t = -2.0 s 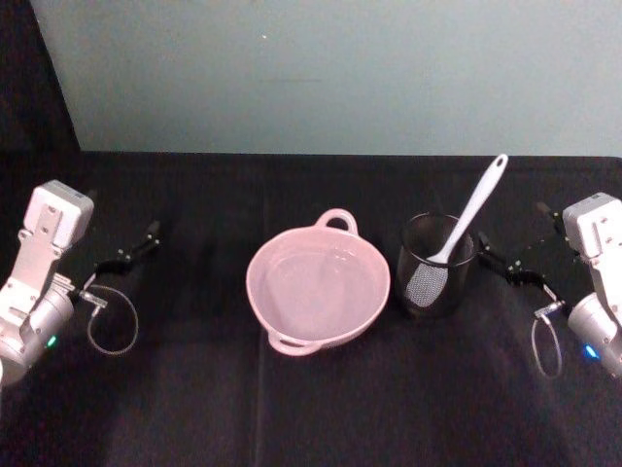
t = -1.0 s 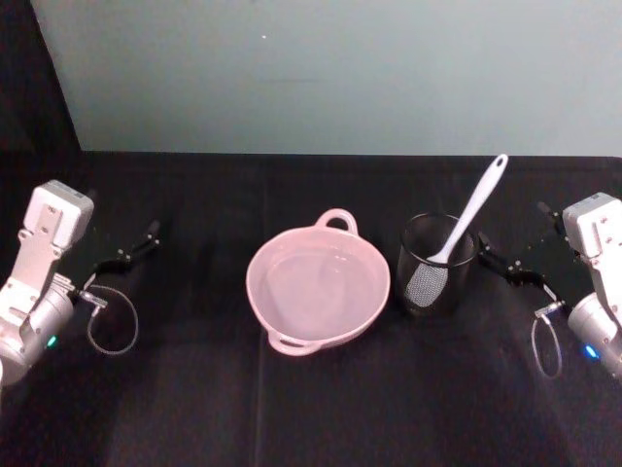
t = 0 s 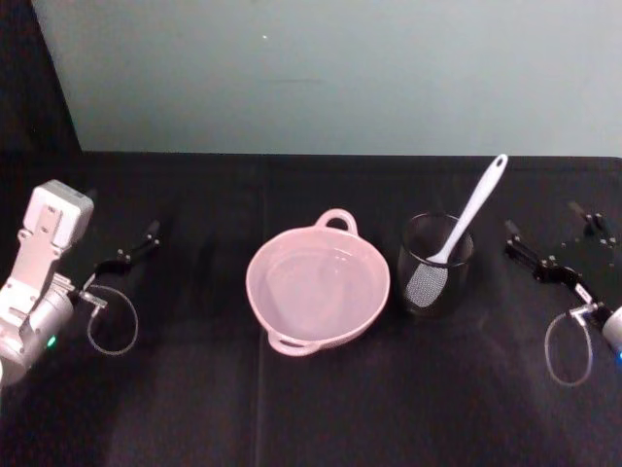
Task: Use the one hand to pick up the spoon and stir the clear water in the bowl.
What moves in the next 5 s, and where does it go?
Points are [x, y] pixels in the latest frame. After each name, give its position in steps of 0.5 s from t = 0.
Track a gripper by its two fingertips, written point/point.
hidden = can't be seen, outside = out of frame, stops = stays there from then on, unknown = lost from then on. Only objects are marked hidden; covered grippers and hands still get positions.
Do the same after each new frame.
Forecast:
white spatula spoon: [456, 234] [456, 234] [456, 234] [456, 234] [456, 234] [452, 228] [465, 207] [462, 177] [459, 147] [433, 131] [372, 139]
robot's right gripper: [506, 228]/[566, 209] [477, 174]/[520, 178] [480, 155]/[501, 182] [469, 163]/[493, 181] [478, 166]/[493, 176] [482, 161]/[486, 163] [478, 138]/[484, 138] [468, 66]/[475, 63] [464, 51]/[471, 49] [464, 53]/[471, 50] [371, 64]/[378, 61]

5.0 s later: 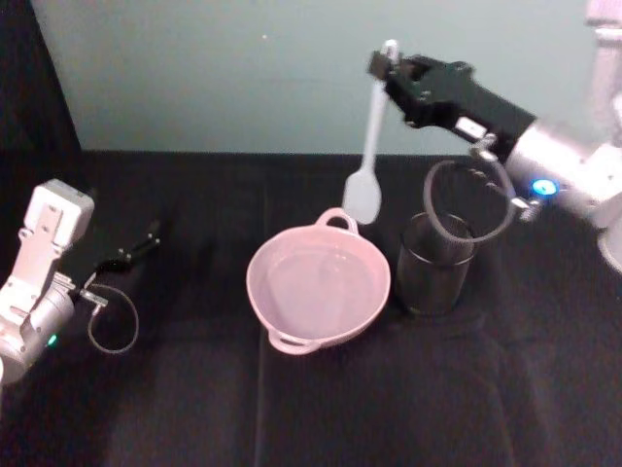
white spatula spoon: [372, 139] [316, 201] [303, 212] [313, 216] [326, 228] [330, 224] [329, 209] [325, 202] [314, 226] [293, 230] [302, 221]
robot's right gripper: [371, 64]/[378, 61] [299, 164]/[304, 159] [285, 168]/[290, 164] [323, 139]/[329, 135] [335, 165]/[340, 161] [273, 196]/[278, 190] [271, 164]/[276, 159] [331, 138]/[337, 134] [323, 164]/[328, 160] [269, 177]/[274, 172] [289, 148]/[294, 144]

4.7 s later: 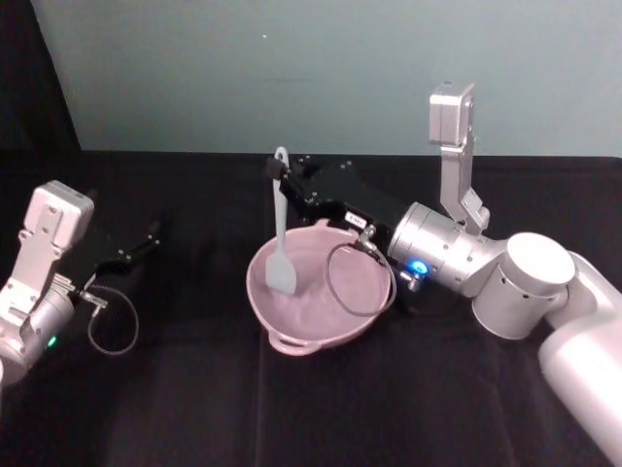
white spatula spoon: [281, 227] [317, 218] [337, 218] [300, 238] [297, 224] [320, 211] [312, 226] [288, 230] [298, 213] [336, 204] [299, 225]
robot's right gripper: [268, 166]/[273, 161] [316, 140]/[322, 136] [335, 156]/[341, 152] [276, 188]/[282, 183] [272, 165]/[277, 161] [338, 138]/[344, 134] [321, 163]/[327, 159] [259, 182]/[265, 176] [272, 154]/[278, 149] [329, 141]/[335, 137] [287, 173]/[293, 167]

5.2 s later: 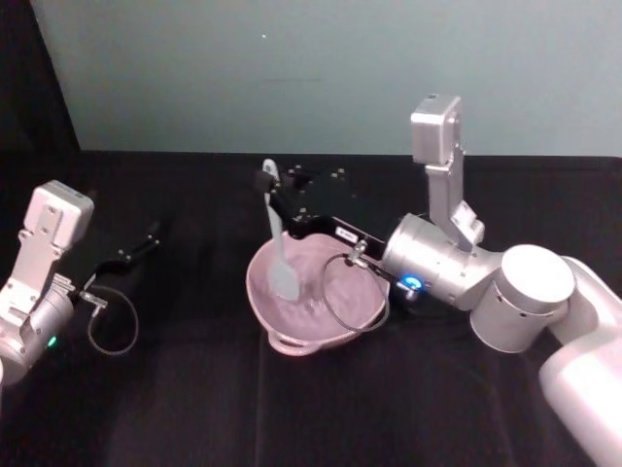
white spatula spoon: [277, 235] [281, 212] [343, 199] [334, 217] [287, 243] [291, 220] [335, 216] [361, 199] [375, 174] [434, 150] [445, 187]
robot's right gripper: [259, 178]/[264, 172] [265, 150]/[271, 146] [336, 138]/[342, 134] [331, 152]/[337, 148] [264, 190]/[270, 185] [278, 154]/[283, 150] [341, 144]/[347, 140] [309, 174]/[315, 169] [303, 149]/[309, 144] [441, 78]/[449, 74] [478, 119]/[485, 118]

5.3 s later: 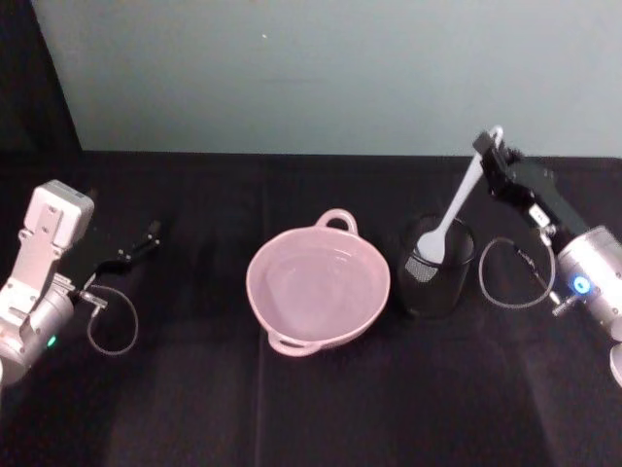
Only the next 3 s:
white spatula spoon: [452, 209] [455, 224] [458, 230] stops
robot's right gripper: [479, 139]/[484, 139] [488, 157]/[493, 158] [479, 172]/[499, 178] [483, 210]/[526, 210] [513, 252]/[565, 244] [491, 223]/[545, 201] [493, 223]/[547, 202]

